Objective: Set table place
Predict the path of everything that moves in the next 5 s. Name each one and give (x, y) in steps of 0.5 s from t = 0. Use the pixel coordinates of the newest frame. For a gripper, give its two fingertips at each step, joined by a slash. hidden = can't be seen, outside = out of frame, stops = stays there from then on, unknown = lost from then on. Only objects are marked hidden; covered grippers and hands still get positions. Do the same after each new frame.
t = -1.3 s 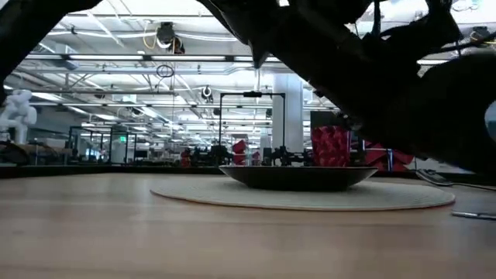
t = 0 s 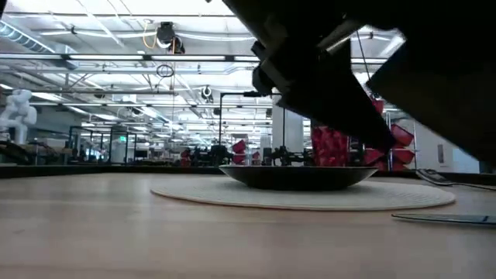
metal table knife: (453, 219) (449, 219) (445, 219) (435, 219) (399, 220) (398, 220) (397, 220) (397, 218) (396, 213) (395, 209) (398, 209)
left gripper: (494, 167)/(391, 149) (494, 182)/(413, 173) (494, 197)/(436, 196) (478, 210)/(442, 216) (389, 214)/(380, 217) (388, 214)/(378, 217) (387, 214)/(376, 217) (403, 212)/(392, 213) (445, 204)/(434, 202) (487, 197)/(477, 191) (494, 206)/(484, 200)

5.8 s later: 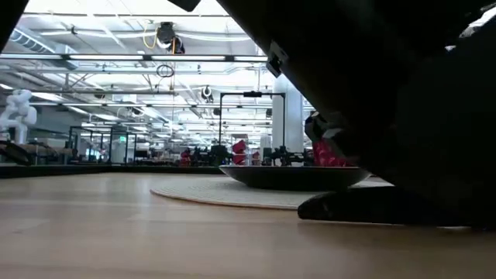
metal table knife: (403, 211) (406, 181) (407, 83) (403, 29) (405, 29) (408, 52) (407, 96) (446, 134) (452, 156) (450, 180) (452, 186)
left gripper: (493, 228)/(481, 225) (494, 207)/(484, 196) (486, 93)/(476, 86) (470, 40)/(462, 35) (462, 41)/(454, 36) (473, 62)/(463, 57) (439, 87)/(419, 78) (317, 60)/(292, 46) (290, 46)/(263, 34) (295, 54)/(265, 39) (292, 62)/(260, 47)
right gripper: outside outside outside (402, 42)/(421, 42) (400, 42)/(414, 42) (400, 63)/(408, 63) (396, 105)/(402, 106) (427, 146)/(433, 147) (435, 164)/(442, 164) (425, 182)/(433, 182) (427, 185)/(435, 185)

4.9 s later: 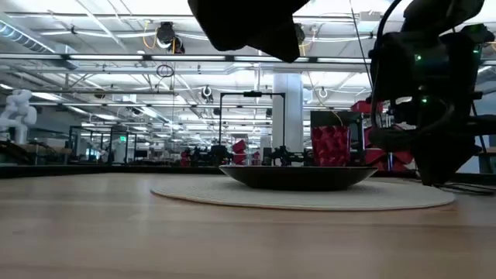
left gripper: (292, 62)/(260, 47) (292, 64)/(260, 47) (291, 66)/(259, 49) (291, 68)/(258, 50) (291, 69)/(257, 50) (291, 69)/(257, 50) (286, 69)/(249, 50) (268, 73)/(219, 51) (242, 79)/(193, 57) (223, 76)/(190, 63) (203, 74)/(188, 69)
right gripper: (425, 184)/(434, 184) (431, 186)/(439, 186) (444, 189)/(449, 189) (441, 188)/(447, 188) (439, 188)/(446, 187) (439, 188)/(449, 186) (421, 154)/(436, 151) (378, 90)/(392, 89) (349, 80)/(360, 81) (338, 105)/(347, 103) (326, 130)/(334, 125)

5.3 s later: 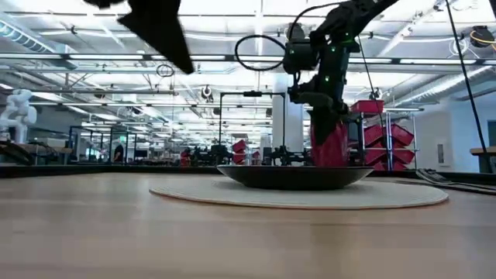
red textured cup: (329, 150) (348, 139) (367, 147) (357, 150) (361, 151) (360, 154) stops
round beige placemat: (299, 192) (299, 192) (281, 191) (255, 191) (265, 191) (269, 191) stops
black plate: (295, 177) (295, 177) (280, 176) (258, 175) (267, 176) (270, 176) stops
left gripper: (191, 72)/(186, 73) (189, 147)/(183, 146) (172, 181)/(167, 181) (155, 181)/(150, 181) (158, 182)/(153, 182) (165, 181)/(160, 182) (164, 152)/(159, 153) (85, 69)/(78, 66) outside (25, 16)/(17, 17) outside
right gripper: (319, 145)/(326, 138) (344, 133)/(350, 127) (366, 143)/(370, 137) (353, 144)/(359, 138) (360, 146)/(364, 139) (357, 145)/(363, 139) (353, 122)/(355, 116) (346, 53)/(349, 49) outside outside outside

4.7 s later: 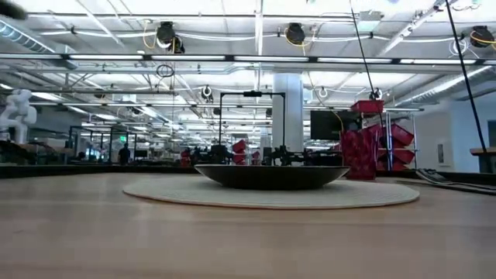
white paper napkin: hidden (2, 195) (27, 87) (98, 104) (148, 111) (165, 102) (183, 91) (195, 84) (194, 86) stops
right gripper: outside outside outside outside outside outside (243, 68)/(218, 44) (232, 38)/(223, 18) (242, 35)/(228, 16) (237, 32)/(222, 16) (232, 29)/(215, 17)

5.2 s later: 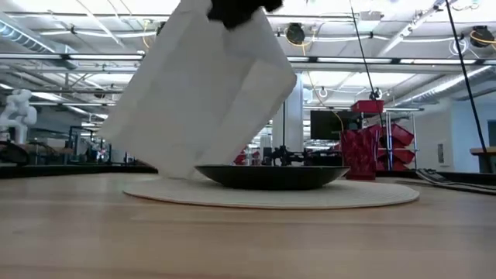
white paper napkin: (198, 89) (212, 71) (234, 66) (212, 66) (211, 66) (217, 71) (220, 81) (236, 85) (253, 89) (271, 90) (288, 90)
right gripper: (230, 28)/(212, 17) (303, 43)/(245, 13) (300, 16)/(293, 8) outside (253, 8)/(263, 3) (267, 2)/(277, 1) (267, 0)/(275, 0) outside outside outside outside

